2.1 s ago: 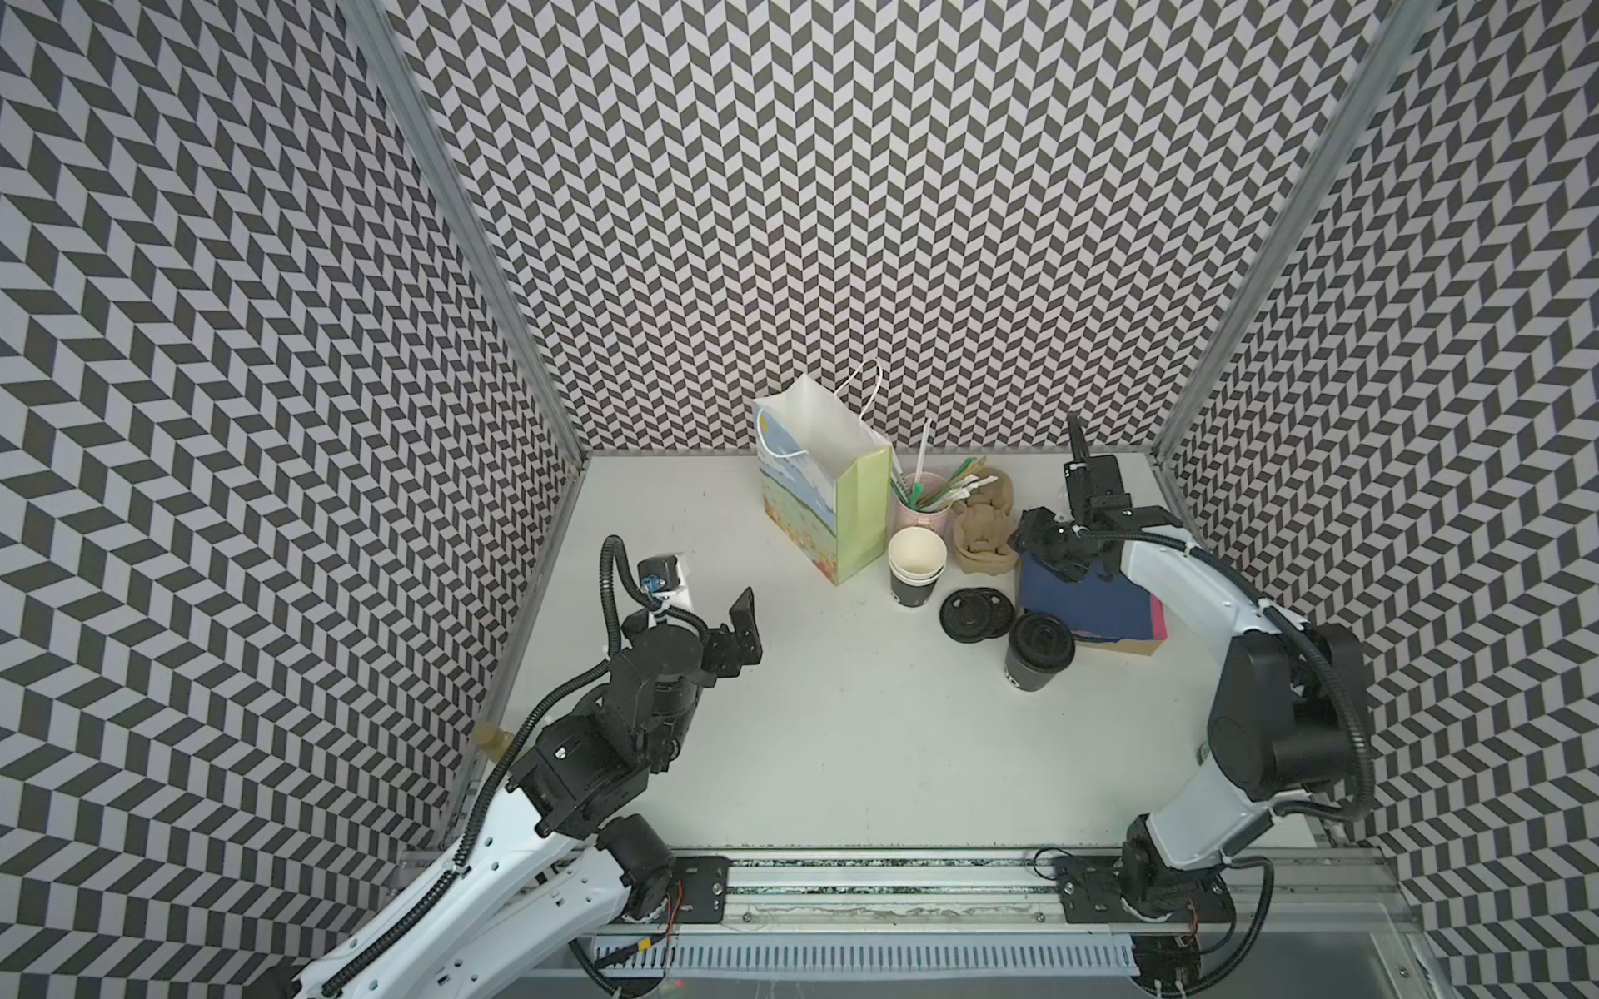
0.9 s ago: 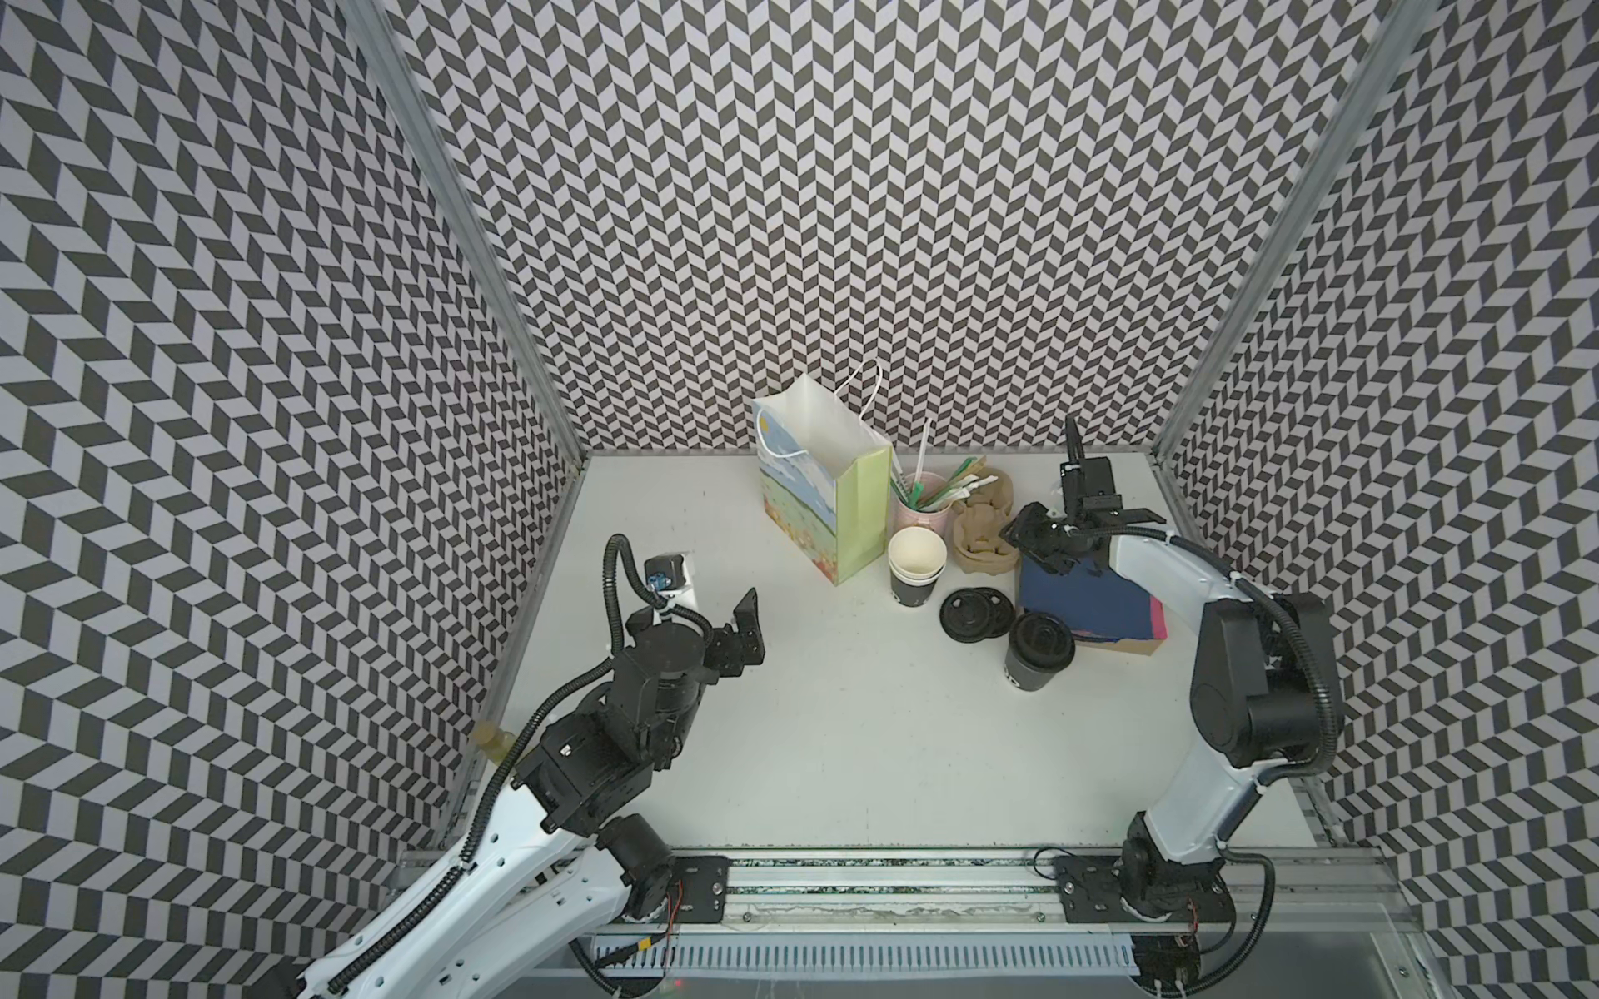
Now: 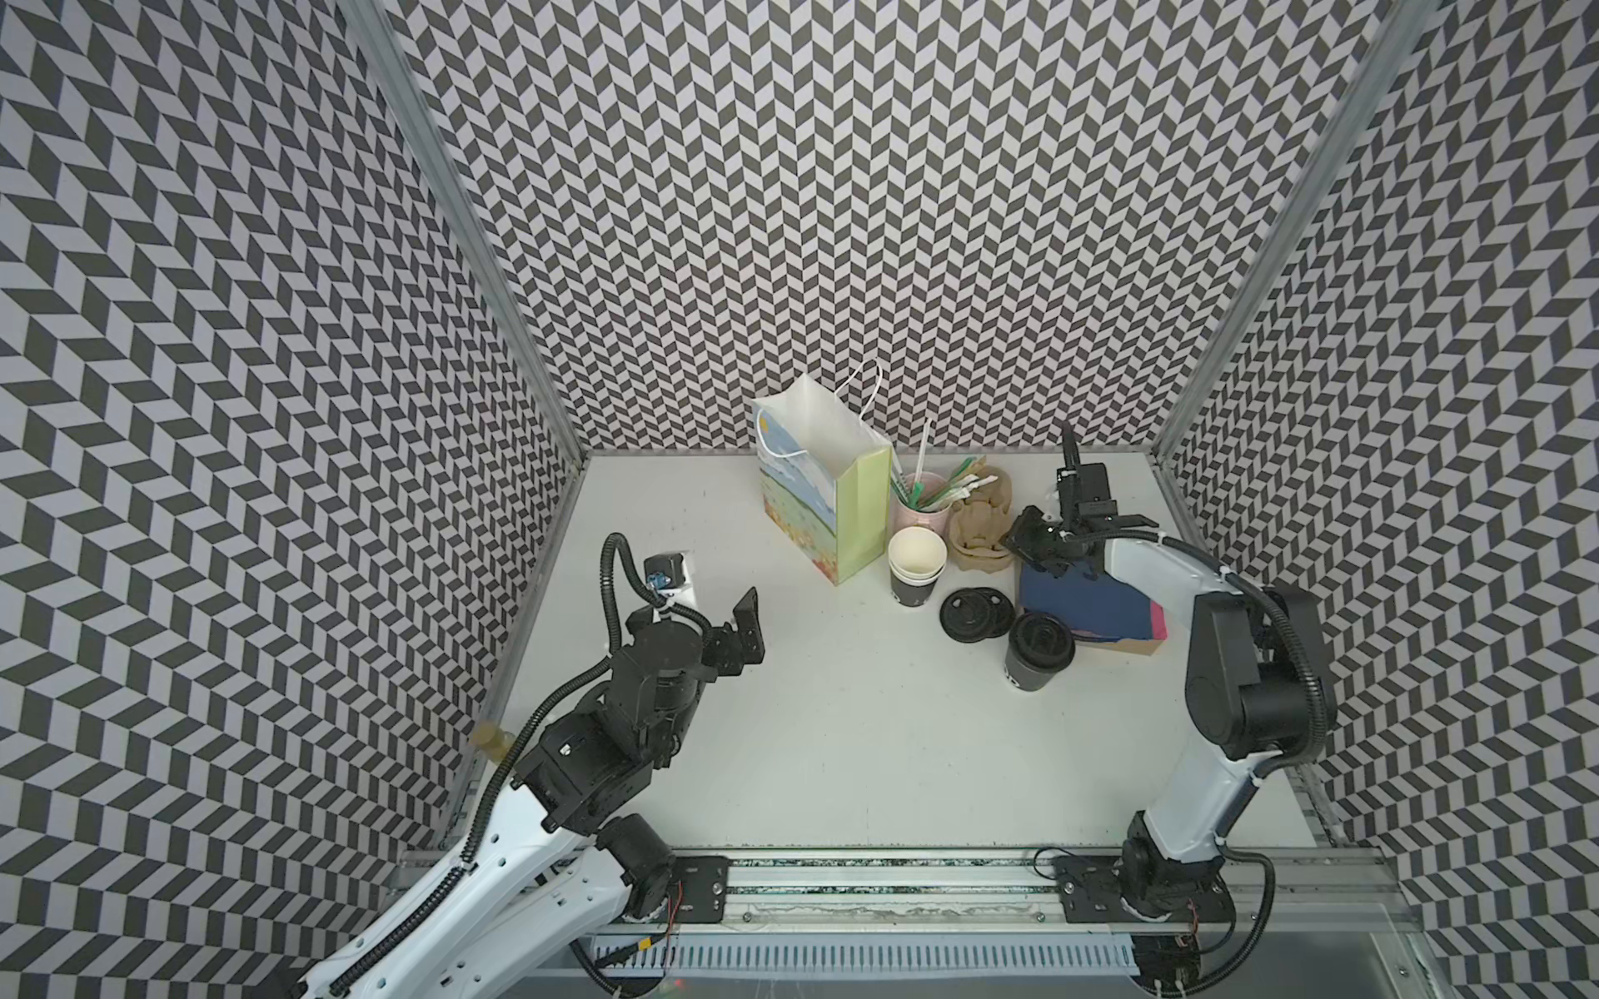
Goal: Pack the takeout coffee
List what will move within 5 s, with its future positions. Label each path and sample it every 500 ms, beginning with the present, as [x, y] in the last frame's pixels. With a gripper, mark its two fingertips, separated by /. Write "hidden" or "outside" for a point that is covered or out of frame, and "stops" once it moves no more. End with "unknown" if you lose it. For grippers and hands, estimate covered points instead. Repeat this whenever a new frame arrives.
brown pulp cup carrier: [982, 517] [979, 514] [977, 512] [980, 508] [996, 488] [1012, 468] [1012, 479] [948, 615] [938, 698] [954, 714] [954, 714]
right gripper: [999, 542]/[1009, 529] [1002, 544]/[1009, 534] [1004, 542]/[1009, 534] [1005, 540]/[1010, 532] [1022, 528]/[1026, 520] [1039, 516]/[1042, 509] [1042, 532]/[1045, 524] [996, 655]/[998, 647] [984, 727]/[987, 718] [993, 722]/[987, 701] [968, 726]/[970, 700]

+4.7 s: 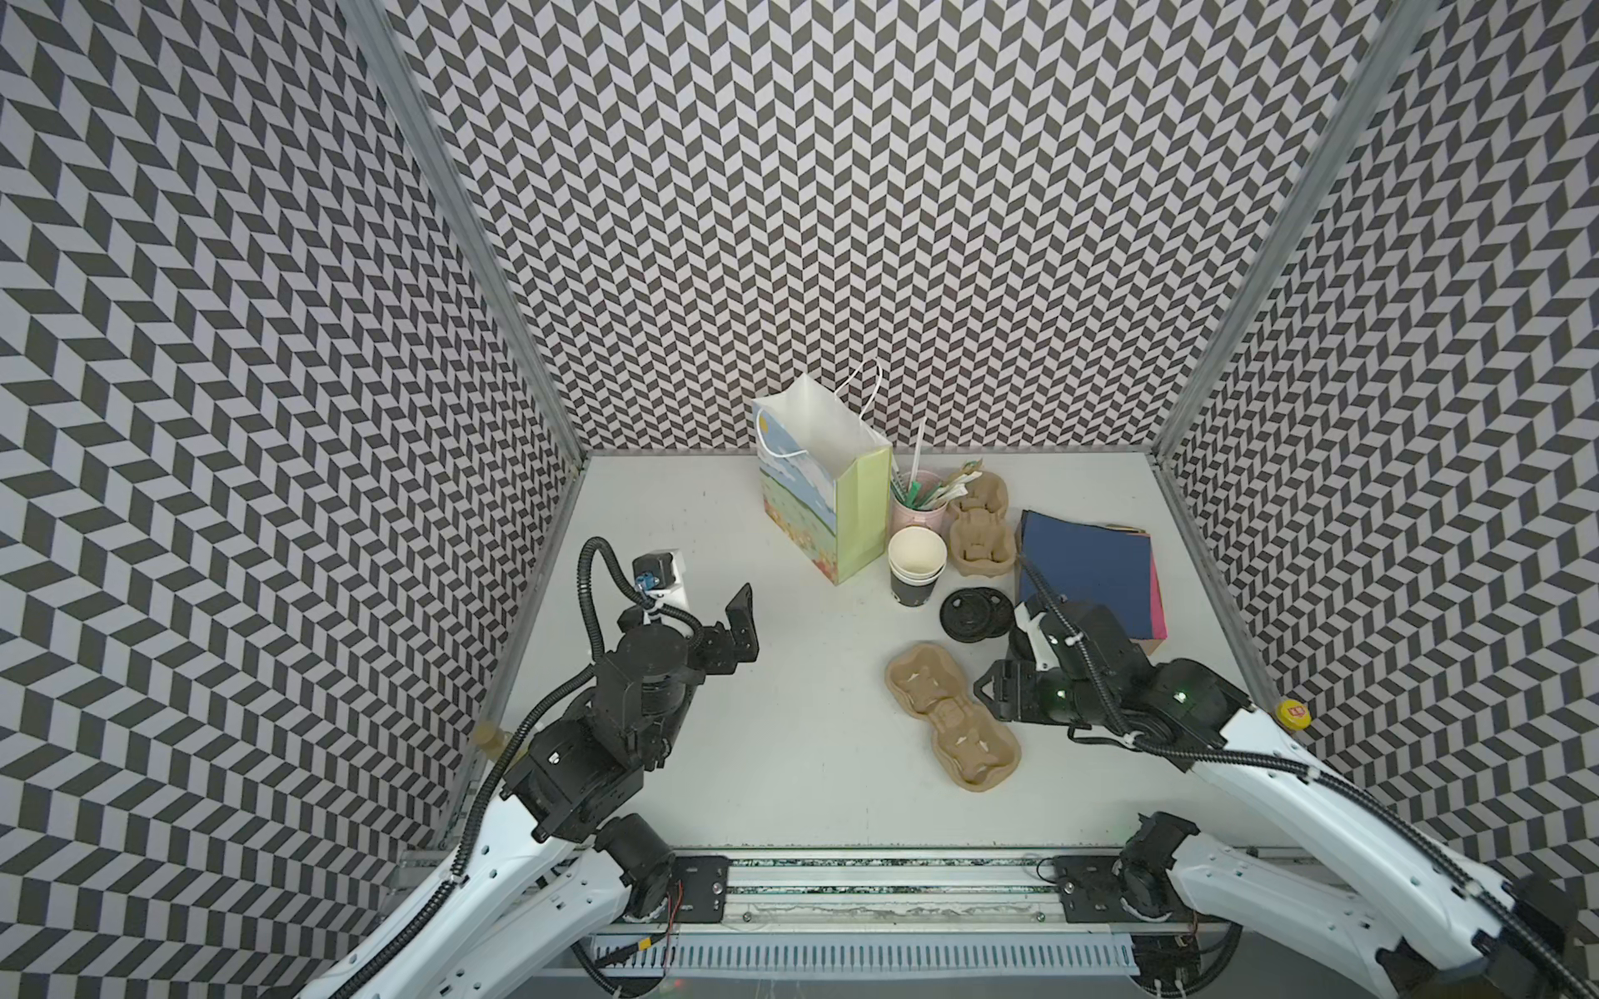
right gripper: [982, 709]/[974, 684] [958, 737]/[967, 711] [943, 744]/[965, 719] [942, 729]/[969, 707] [943, 731]/[969, 708] [946, 732]/[969, 711] [948, 732]/[969, 713] [949, 732]/[969, 714] [948, 730]/[972, 711] [941, 717]/[977, 699] [943, 718]/[982, 699]

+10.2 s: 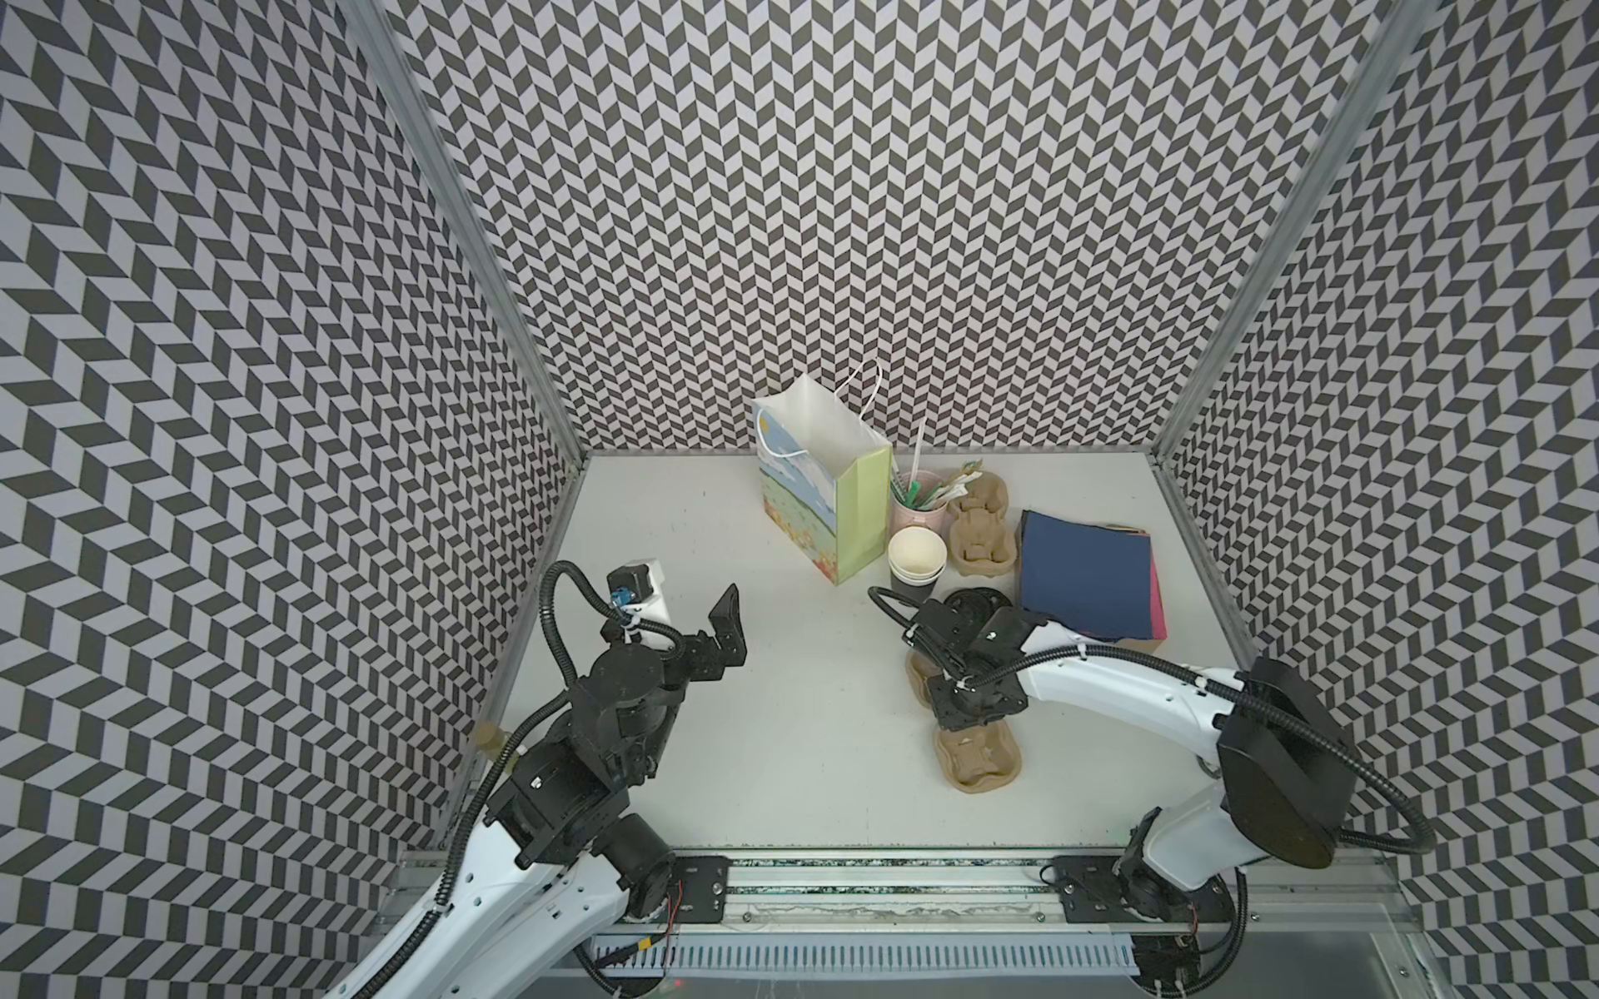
colorful paper gift bag: [824, 485] [824, 485] [824, 485] [824, 485] [824, 485] [812, 497] [801, 526] [816, 555] [832, 584] [836, 597] [837, 599]
brown pulp cup carrier: [964, 712] [964, 702] [977, 689] [982, 684] [982, 678] [983, 668] [986, 655] [989, 643] [992, 632] [988, 613] [962, 594]
left gripper: [657, 582]/[735, 584] [657, 582]/[735, 584] [702, 514]/[767, 517] [752, 435]/[795, 445] [764, 444]/[788, 452] [766, 462]/[777, 468] [764, 496]/[774, 501] [783, 536]/[790, 543] [802, 577]/[807, 584] [785, 587]/[790, 595] [782, 604]/[787, 612]
right gripper: [957, 722]/[969, 714] [957, 712]/[969, 704] [969, 702]/[982, 694] [974, 697]/[987, 689] [974, 691]/[987, 683] [975, 682]/[988, 674] [978, 669]/[990, 662] [980, 657]/[992, 649] [982, 644]/[994, 637] [976, 626]/[988, 618] [949, 607]/[962, 599]

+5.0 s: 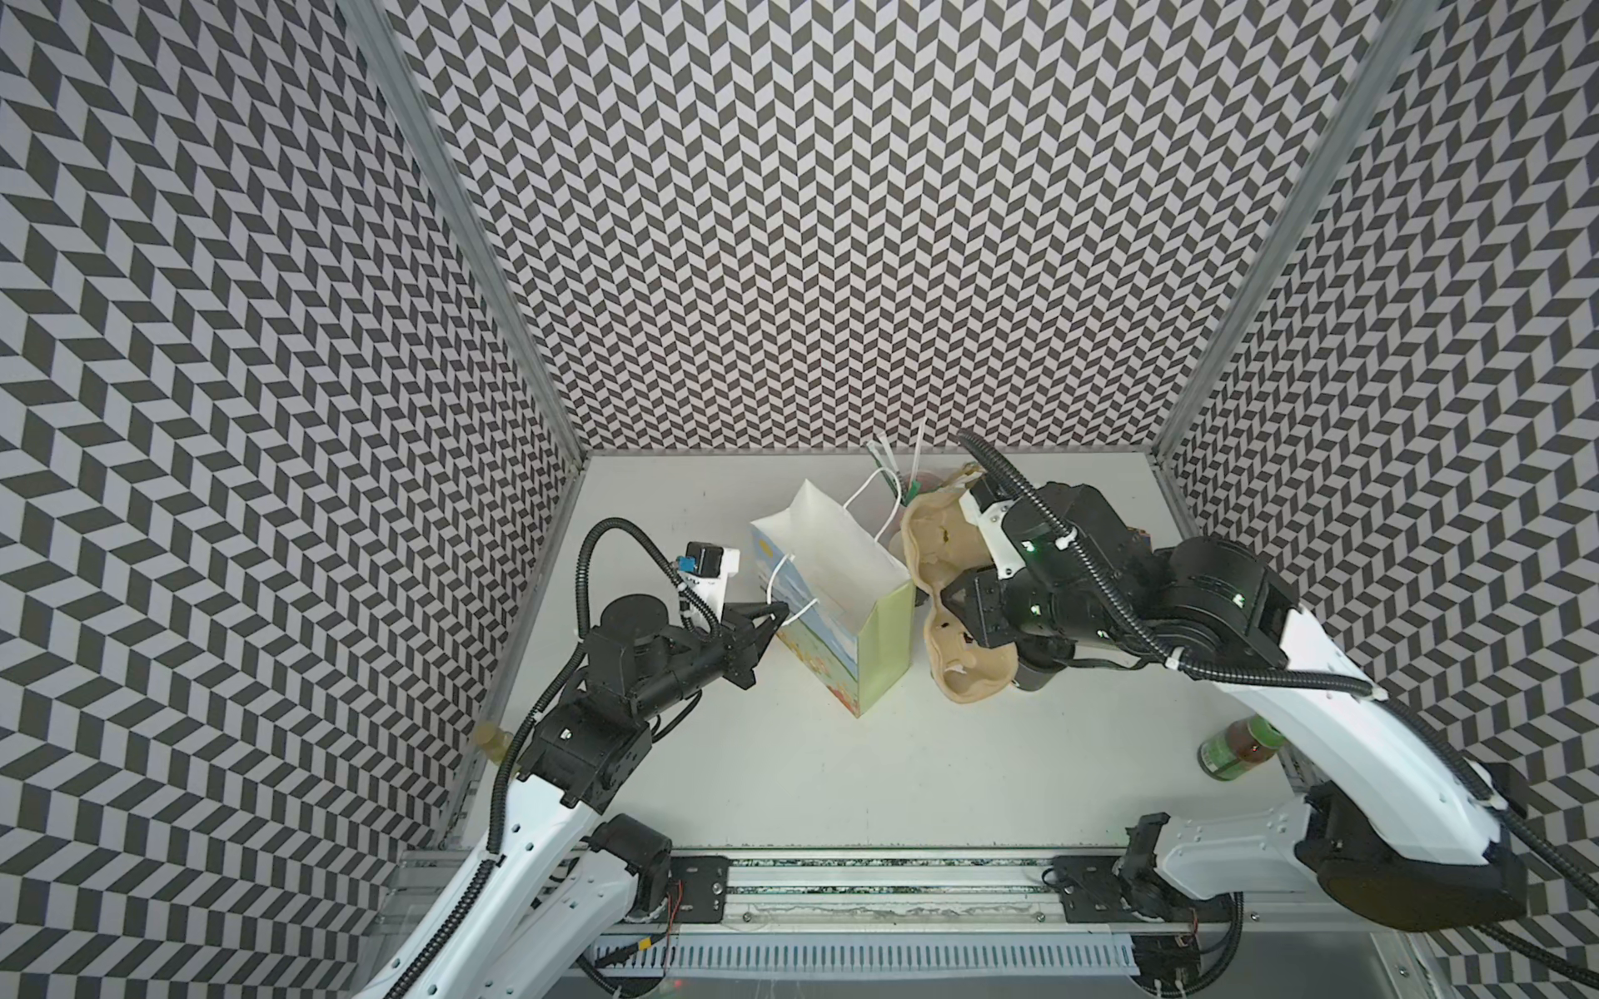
colorful paper gift bag: [837, 599] [837, 599] [837, 599] [837, 599] [837, 599] [838, 601] [842, 603] [849, 607] [858, 611] [868, 616] [873, 619]
brown pulp cup carrier: [962, 594] [907, 567] [849, 529] [832, 519] [822, 512] [828, 535] [835, 554] [842, 564] [849, 571] [862, 580] [870, 586]
right gripper: [949, 607]/[962, 599] [897, 579]/[909, 572] [839, 542]/[852, 534] [824, 534]/[836, 527] [815, 529]/[827, 522] [819, 551]/[832, 543] [825, 569]/[837, 561] [831, 579]/[844, 571] [839, 586]/[851, 579] [850, 597]/[862, 590] [858, 601]/[870, 594]

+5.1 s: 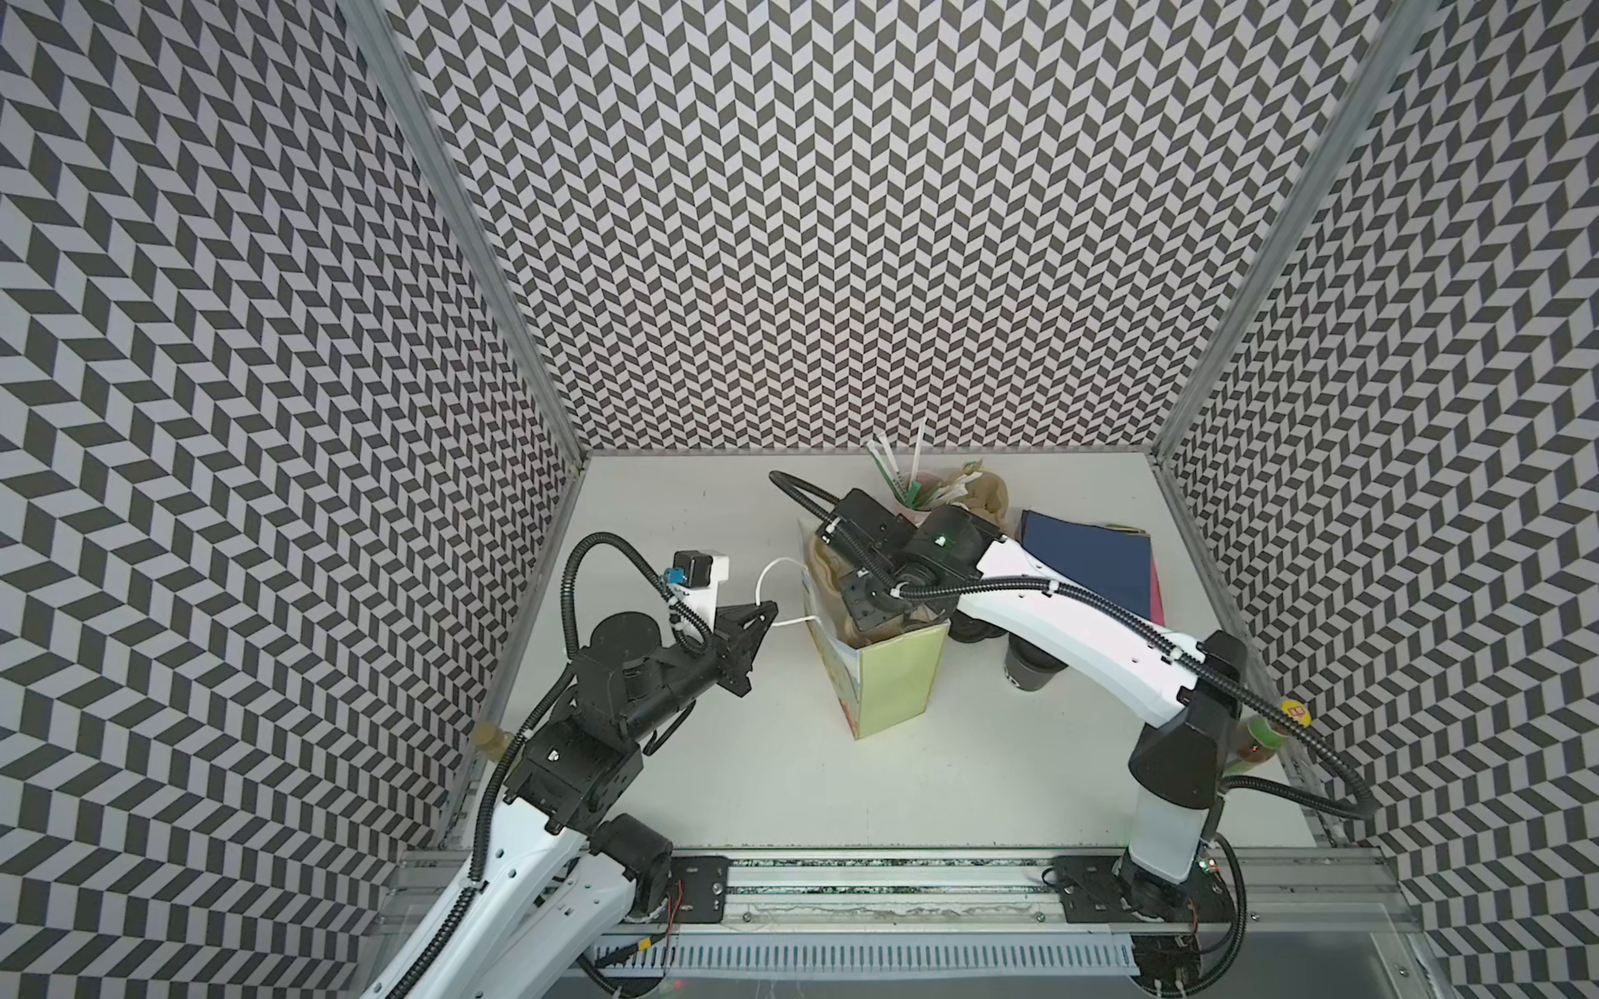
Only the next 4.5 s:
brown pulp cup carrier: [872, 587] [877, 592] [882, 608] [882, 631] [882, 650] stops
right gripper: [859, 602]/[872, 594] [862, 607]/[874, 599] [867, 621]/[879, 613] [867, 641]/[879, 633] [867, 657]/[880, 649] [865, 661]/[882, 652] [854, 651]/[889, 637] [839, 634]/[883, 619] [828, 597]/[871, 580] [896, 559]/[904, 518]

